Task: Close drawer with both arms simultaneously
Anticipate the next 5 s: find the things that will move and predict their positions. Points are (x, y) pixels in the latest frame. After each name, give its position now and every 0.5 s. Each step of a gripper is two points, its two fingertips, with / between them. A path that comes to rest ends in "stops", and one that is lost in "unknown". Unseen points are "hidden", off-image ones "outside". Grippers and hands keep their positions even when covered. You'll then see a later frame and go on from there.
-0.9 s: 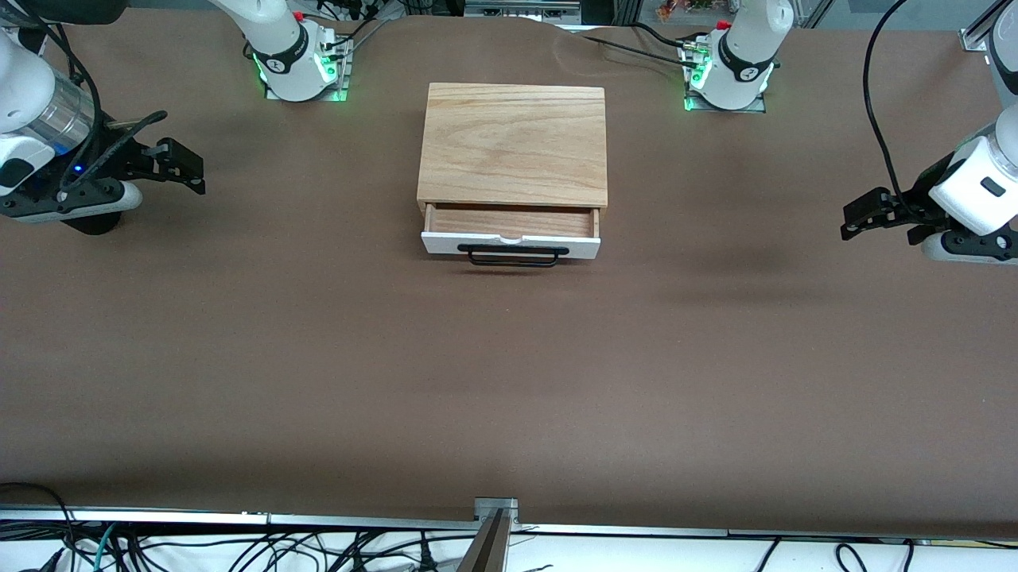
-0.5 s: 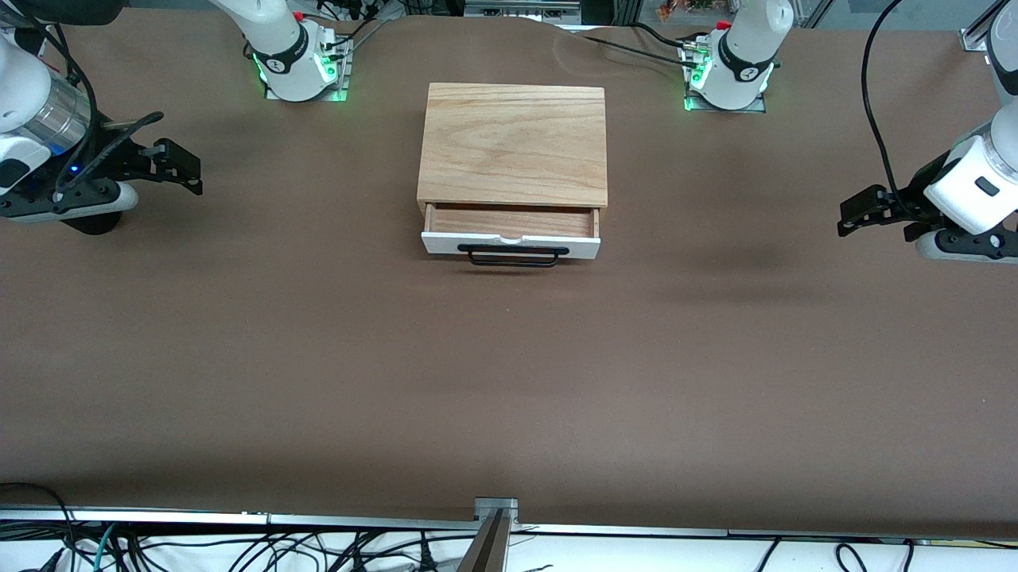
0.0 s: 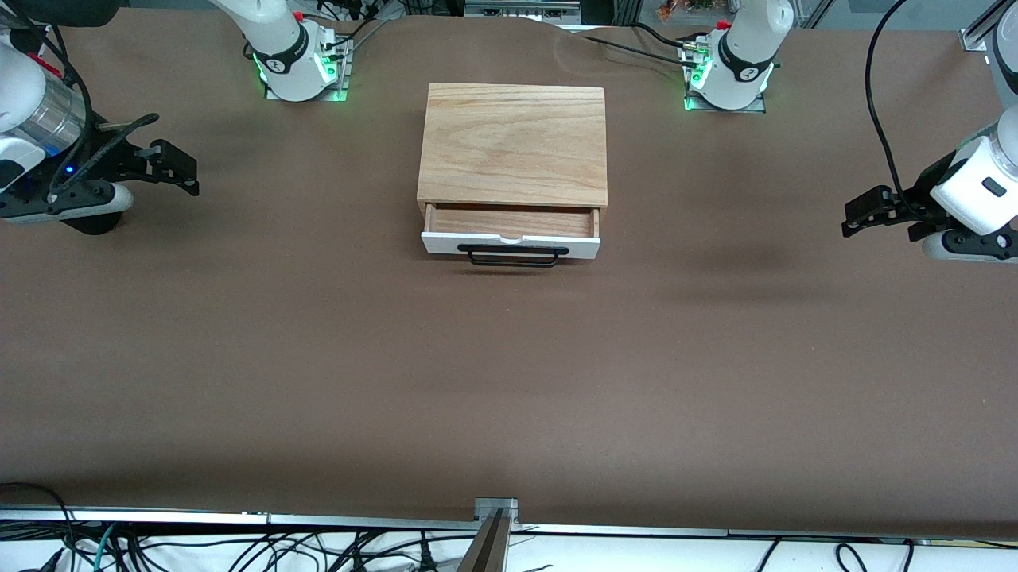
robot's left gripper: (846, 231)/(908, 234) (844, 230)/(906, 233) (844, 229)/(906, 233) (842, 229)/(904, 233) (840, 228)/(902, 232) (828, 227)/(889, 232) (708, 243)/(755, 254) (590, 262)/(635, 274) (530, 268)/(573, 278) (529, 249)/(571, 255) (536, 235)/(578, 241)
robot's right gripper: (132, 200)/(195, 191) (139, 205)/(200, 196) (139, 204)/(200, 197) (141, 203)/(202, 196) (147, 200)/(208, 193) (230, 224)/(284, 212) (346, 262)/(392, 252) (408, 273)/(450, 265) (426, 264)/(467, 256) (427, 249)/(467, 241) (422, 231)/(462, 224)

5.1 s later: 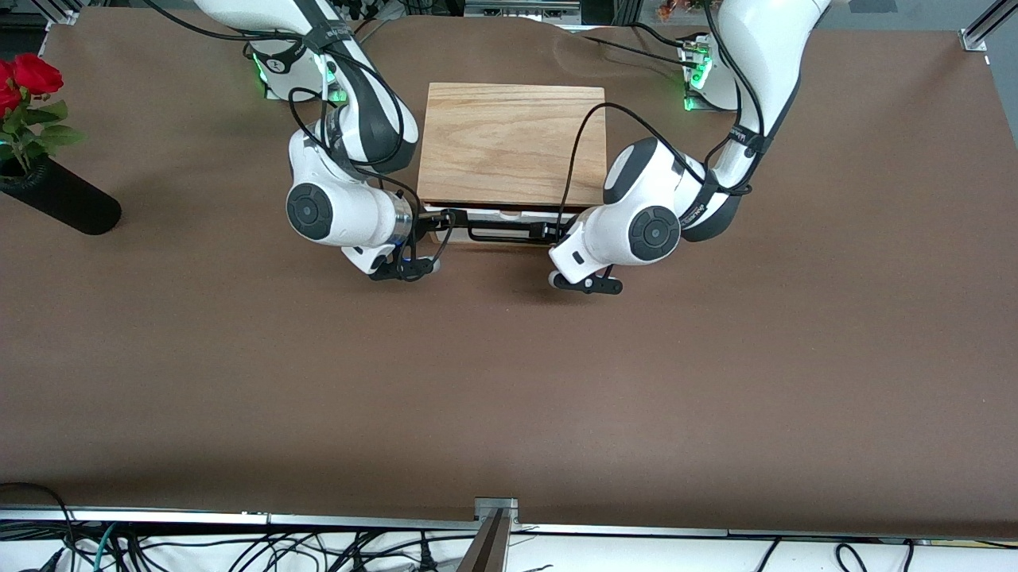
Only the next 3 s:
robot's left gripper: (537, 233)/(579, 239) (538, 222)/(580, 228) (538, 220)/(580, 227) (535, 211)/(578, 219) (599, 234)/(648, 241) (744, 240)/(803, 243) (823, 232)/(883, 233)
robot's right gripper: (423, 229)/(462, 222) (424, 218)/(463, 212) (404, 229)/(444, 224) (292, 271)/(337, 269) (190, 211)/(240, 206) (136, 196)/(196, 189) (133, 194)/(194, 188)

